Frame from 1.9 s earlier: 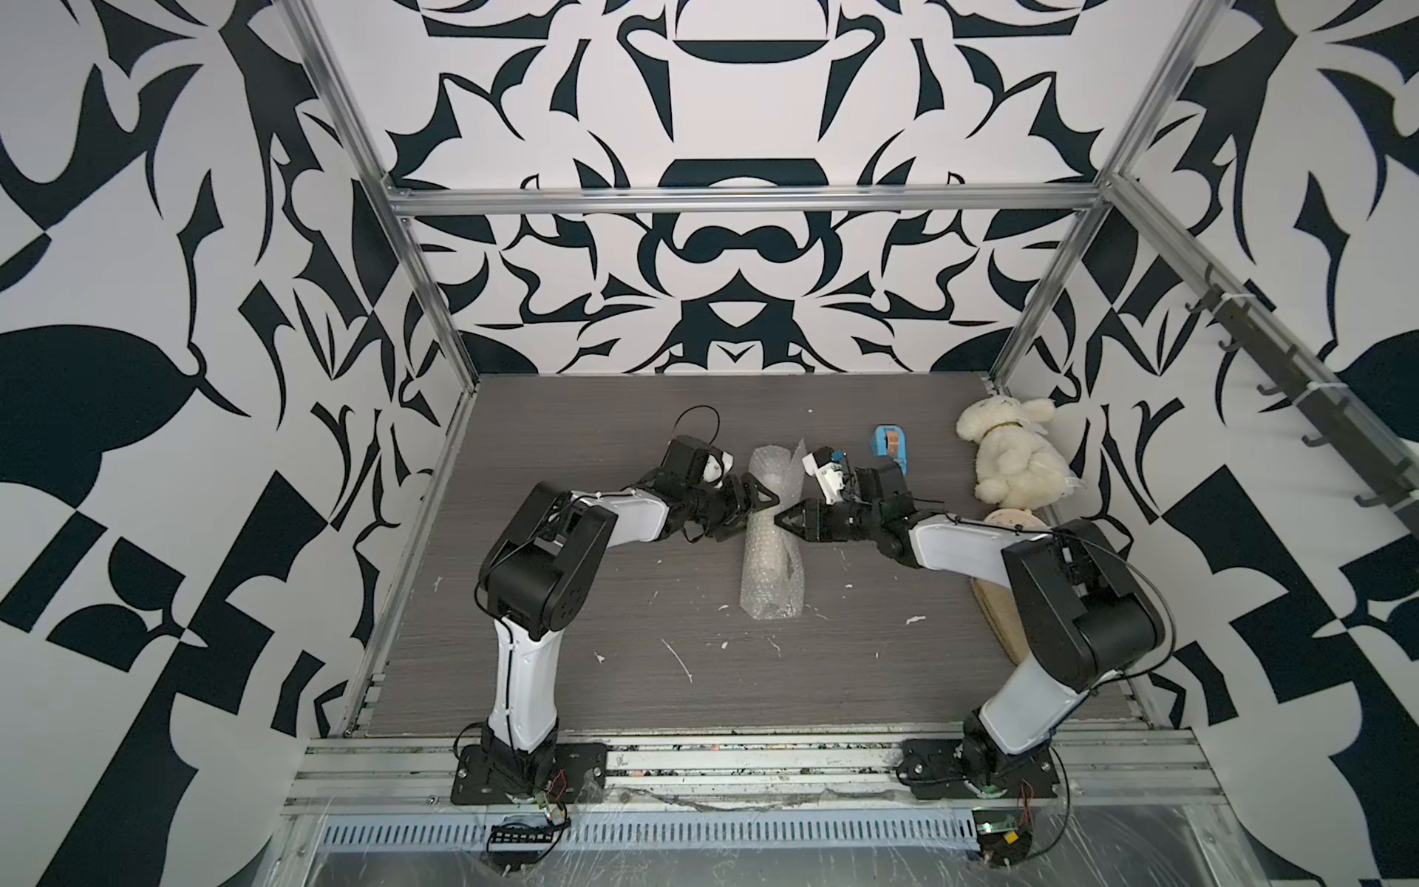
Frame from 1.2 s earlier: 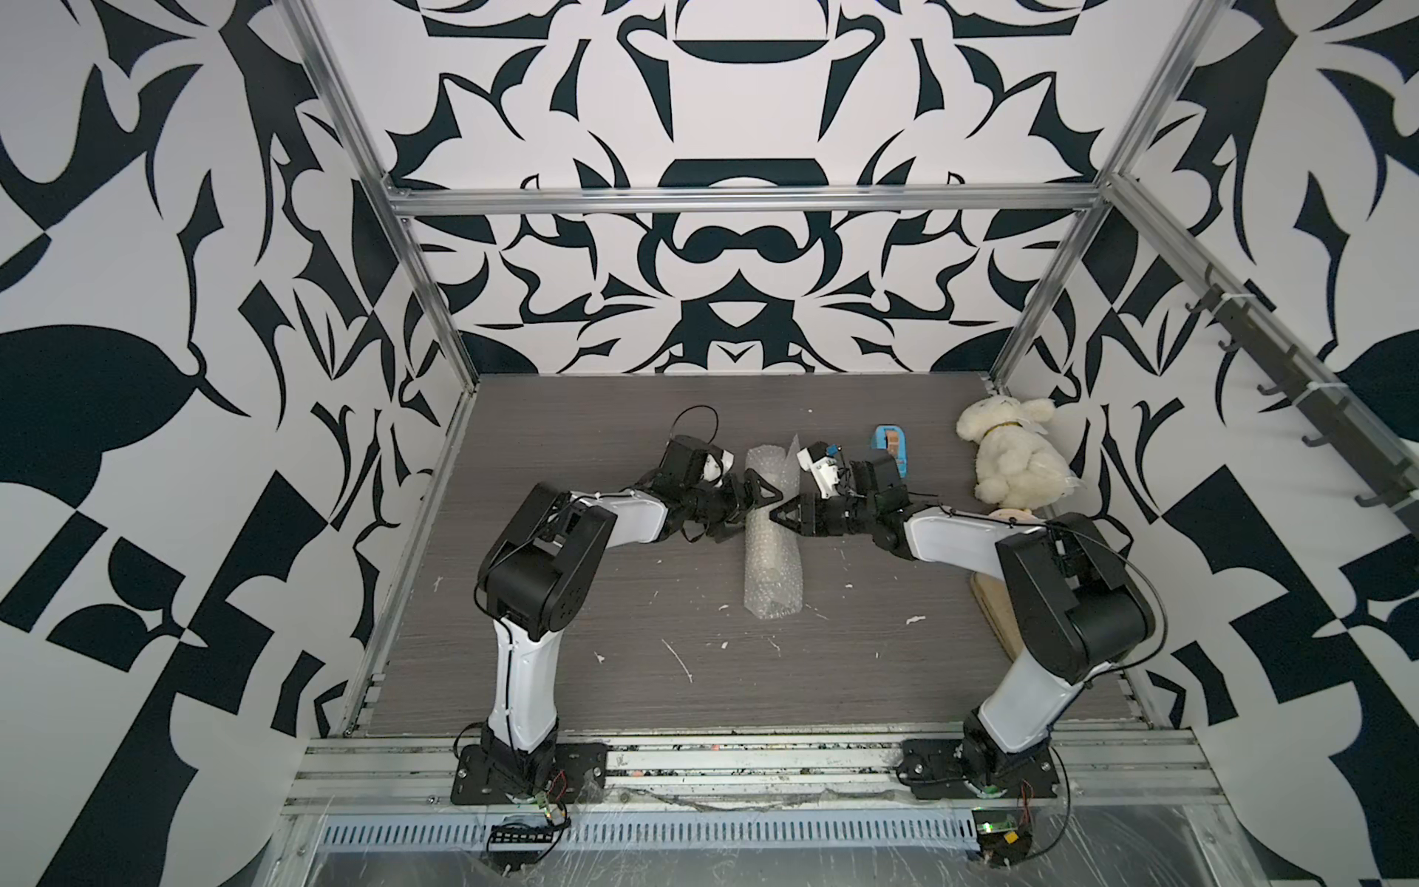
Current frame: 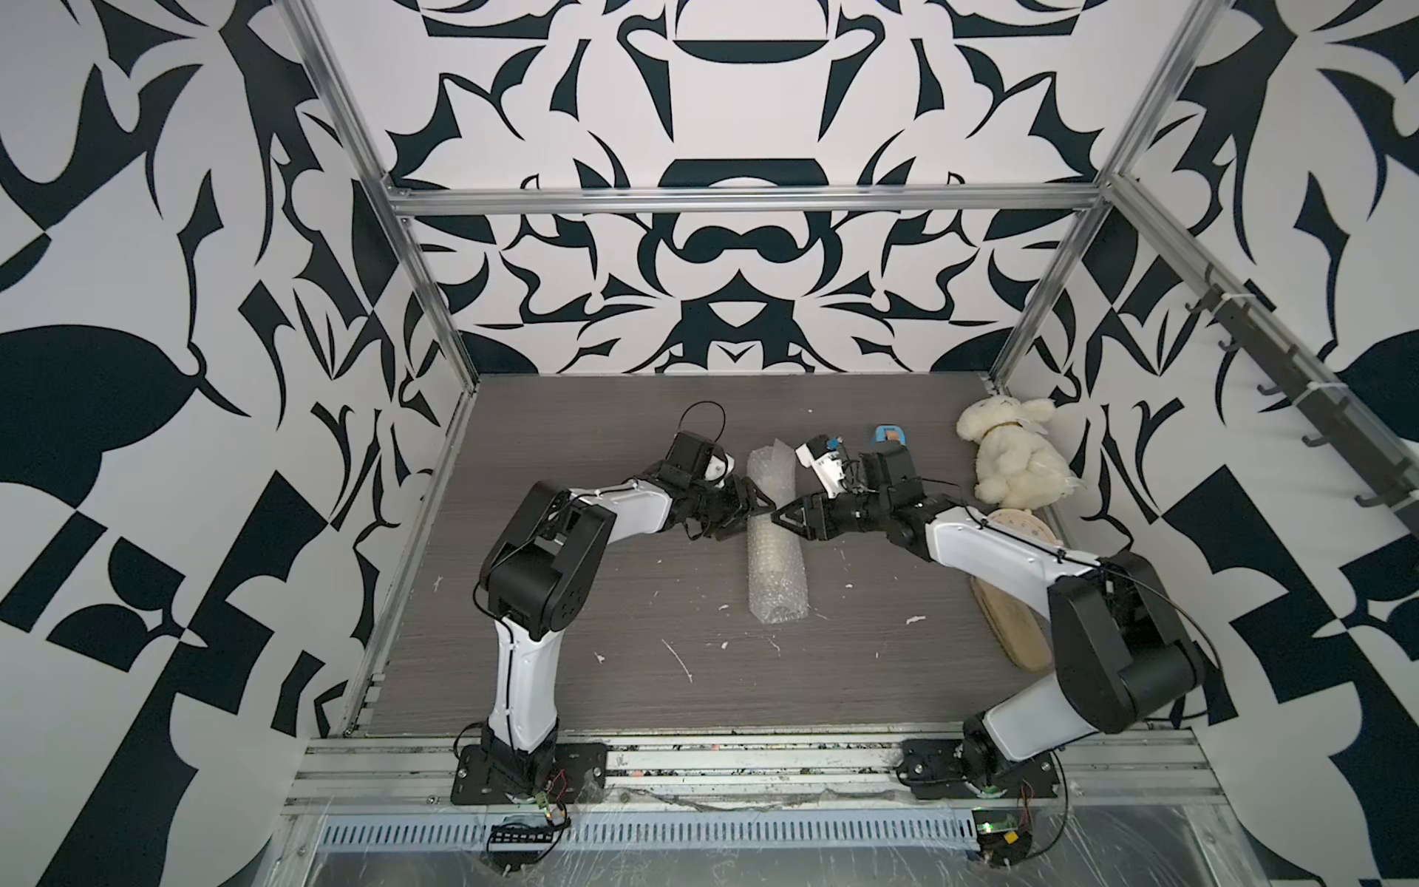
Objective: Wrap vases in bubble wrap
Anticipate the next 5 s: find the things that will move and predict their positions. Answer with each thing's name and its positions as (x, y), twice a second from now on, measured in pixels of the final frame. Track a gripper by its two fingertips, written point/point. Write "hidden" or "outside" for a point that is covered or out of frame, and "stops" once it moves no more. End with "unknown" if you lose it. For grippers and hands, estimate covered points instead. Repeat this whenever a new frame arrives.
robot's right gripper: (774, 516)/(787, 512) (830, 493)/(849, 492) (892, 477)/(935, 492) (912, 446)/(936, 456) (893, 448)/(914, 455) (883, 450)/(904, 454) (885, 451)/(899, 453) stops

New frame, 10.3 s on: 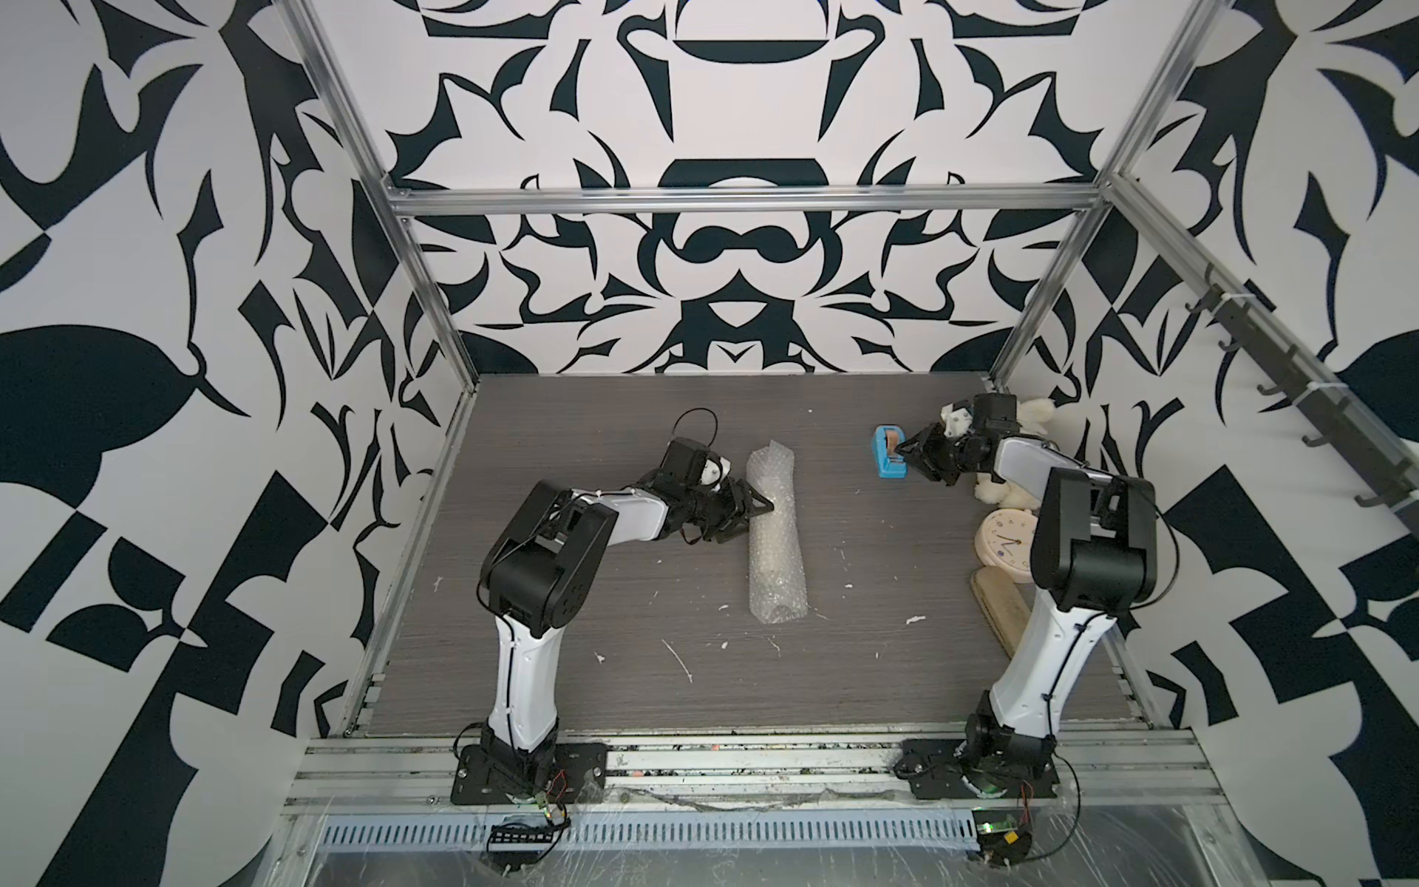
robot's right gripper: (897, 449)/(905, 458) (892, 447)/(900, 456) (891, 447)/(896, 454) (894, 451)/(895, 451) (898, 448)/(898, 448) (901, 455)/(901, 456) (905, 462)/(905, 462) (907, 478)/(908, 479) (905, 495)/(905, 495) (904, 506)/(904, 507) (917, 529)/(924, 538)

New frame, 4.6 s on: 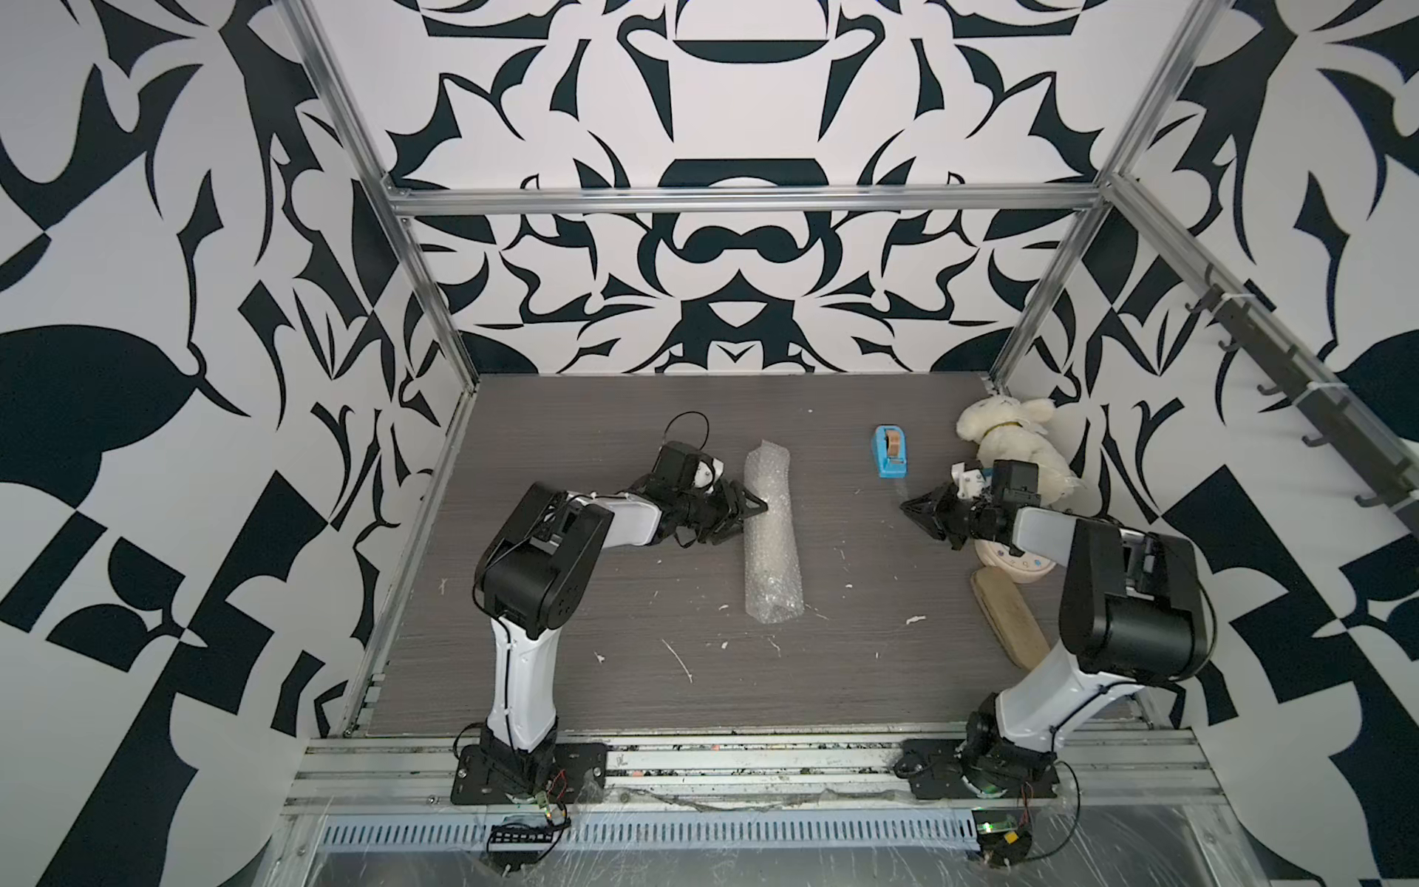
robot's right gripper: (902, 506)/(905, 511) (922, 526)/(931, 536) (906, 490)/(917, 503) (894, 473)/(901, 485) (889, 477)/(893, 485) (890, 477)/(891, 478) (894, 473)/(894, 474) (896, 481)/(896, 481) (897, 495)/(898, 495) (911, 501)/(912, 501) (894, 487)/(894, 487)

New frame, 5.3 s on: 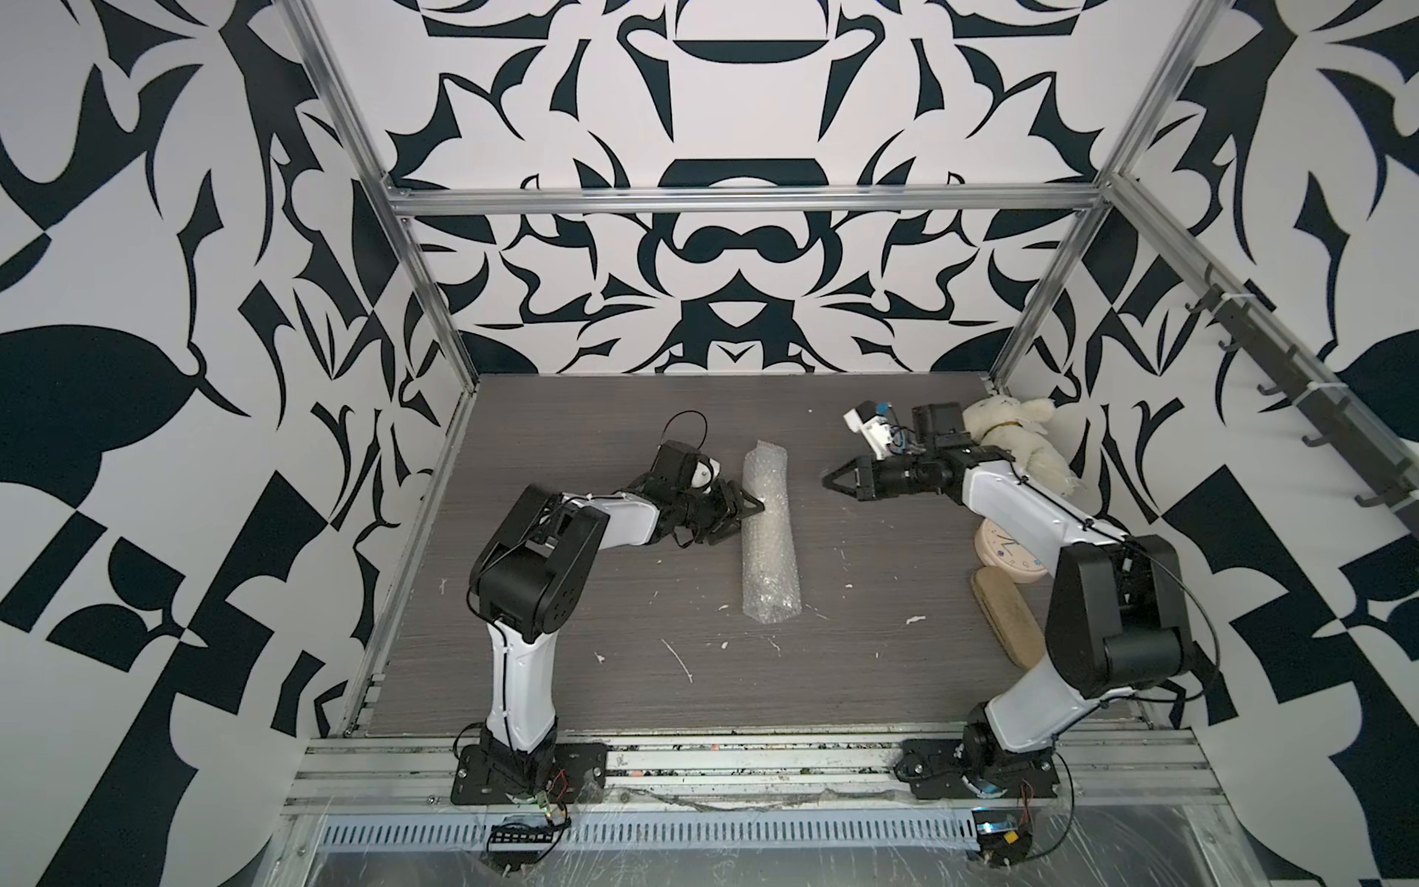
robot's left gripper: (746, 527)/(764, 509) (747, 526)/(765, 509) (747, 526)/(765, 509) (746, 526)/(765, 509) (746, 527)/(765, 509) (743, 528)/(763, 509) (728, 530)/(751, 510) (726, 545)/(750, 525) (711, 551)/(735, 532) (697, 541)/(724, 521) (727, 537)/(760, 520)
robot's right gripper: (824, 482)/(824, 482) (769, 528)/(769, 527) (765, 540)/(765, 540) stops

